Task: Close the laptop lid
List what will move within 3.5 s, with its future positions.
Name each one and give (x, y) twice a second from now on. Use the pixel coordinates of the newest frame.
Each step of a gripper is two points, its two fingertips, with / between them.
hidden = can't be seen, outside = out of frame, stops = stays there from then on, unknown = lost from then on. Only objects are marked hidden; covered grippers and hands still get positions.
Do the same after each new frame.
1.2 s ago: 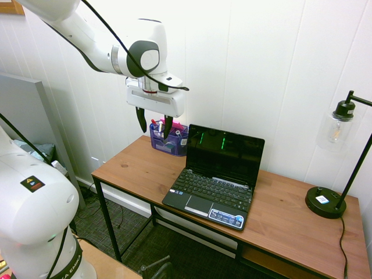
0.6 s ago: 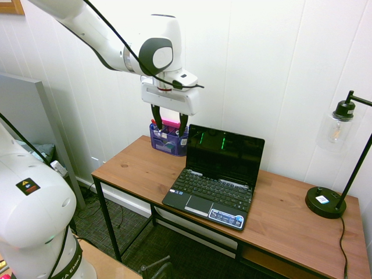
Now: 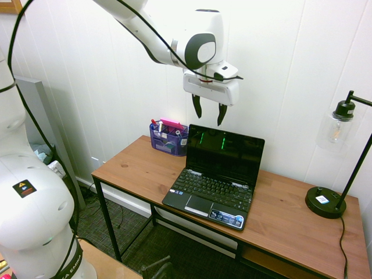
black laptop: (216, 177) (216, 177) (216, 177) (216, 177) (216, 177) (215, 179) (212, 188) (210, 196)
gripper: (219, 124)/(202, 117) (230, 122)/(214, 114) (227, 133)/(212, 124) (222, 139)/(213, 133) (219, 138)/(216, 136) (212, 142)/(212, 142) (202, 158)/(202, 158) (194, 173)/(194, 173)

